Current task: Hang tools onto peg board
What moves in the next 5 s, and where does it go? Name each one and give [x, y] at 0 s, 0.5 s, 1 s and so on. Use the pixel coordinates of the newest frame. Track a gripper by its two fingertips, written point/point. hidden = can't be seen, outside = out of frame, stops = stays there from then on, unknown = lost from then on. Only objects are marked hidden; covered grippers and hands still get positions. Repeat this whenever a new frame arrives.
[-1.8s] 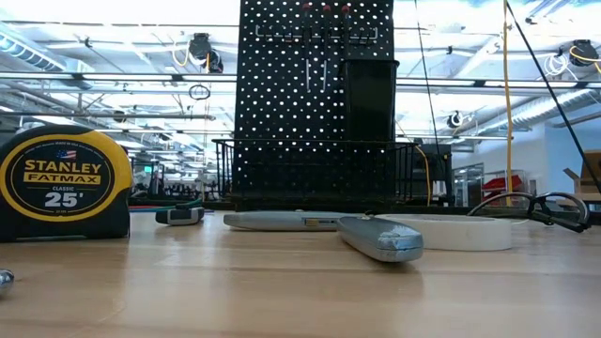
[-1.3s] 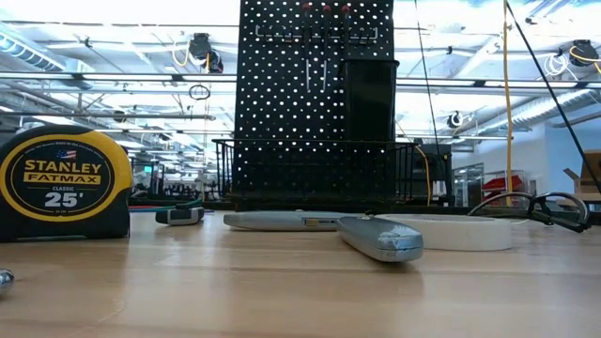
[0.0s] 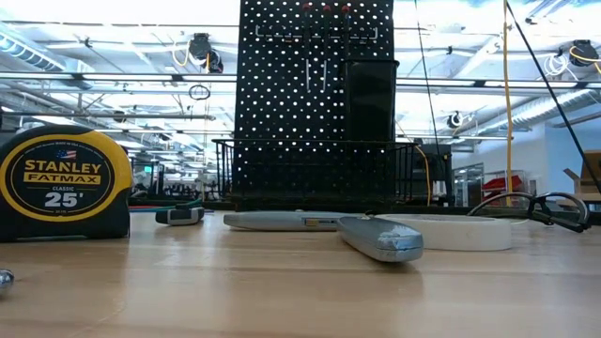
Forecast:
red-capped black screwdriver: hidden hidden hidden hidden hidden hidden [285, 11] [290, 11] [288, 16] [289, 21] [288, 25]
robot's left gripper: outside outside outside outside outside outside outside outside outside outside [287, 3]/[292, 2]

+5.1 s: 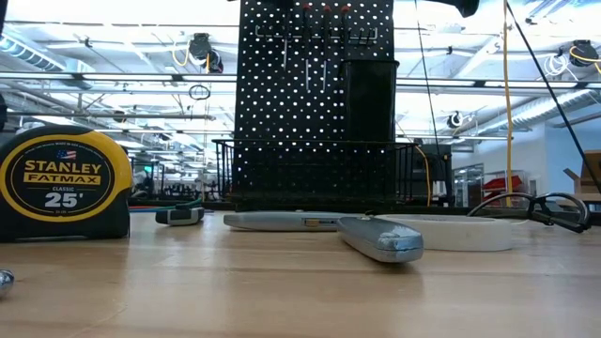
red-capped black screwdriver: [287, 26] [287, 45] stops
robot's left gripper: [288, 3]/[292, 2] [282, 4]/[298, 1] outside outside outside [239, 8]/outside [259, 7]/outside [262, 17]/outside [262, 19]/outside [262, 19]/outside outside
robot's right gripper: outside outside outside outside [373, 5]/[375, 37] [548, 55]/[549, 93] outside outside outside outside outside

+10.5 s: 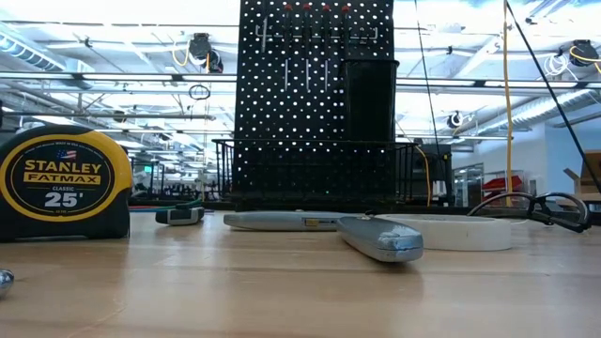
red-capped black screwdriver: [266, 10] [266, 13] [267, 16] [267, 21] [268, 40] stops
robot's left gripper: outside outside outside outside [270, 1]/outside outside outside outside outside [160, 11]/outside [161, 12]/outside
robot's right gripper: outside outside outside outside outside outside outside outside outside/[321, 18] [305, 33]/[310, 61] [308, 160]/[305, 160]

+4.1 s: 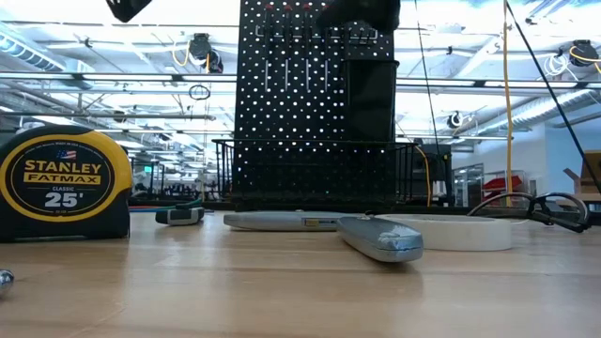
gray utility knife: [297, 221] [297, 221] [297, 221] [297, 221] [293, 221] [302, 197] [298, 37] hidden hidden hidden hidden
robot's left gripper: outside [160, 16]/outside [162, 9]/outside [158, 6]/outside [156, 5]/outside outside outside outside outside outside outside
robot's right gripper: outside/[316, 24] [309, 57]/[313, 81] [302, 172]/[299, 170] [318, 203]/[311, 196] [324, 235]/[317, 227] [325, 203]/[322, 200] [308, 45]/[309, 54] outside outside outside outside

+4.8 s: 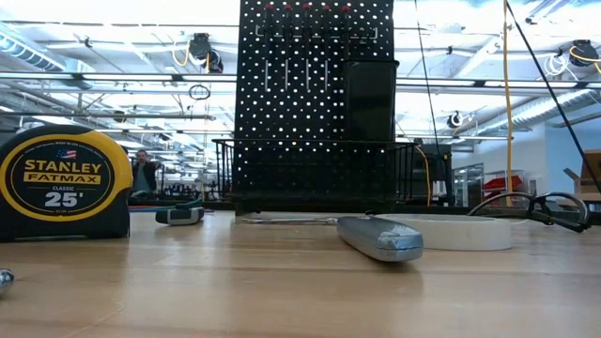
gray utility knife: hidden hidden hidden hidden hidden hidden hidden [253, 34] [270, 95] [271, 132] [287, 177]
robot's left gripper: outside outside outside outside outside outside outside [271, 21]/[271, 18] [284, 84]/[283, 83] [285, 124]/[284, 124] [290, 135]/[288, 136]

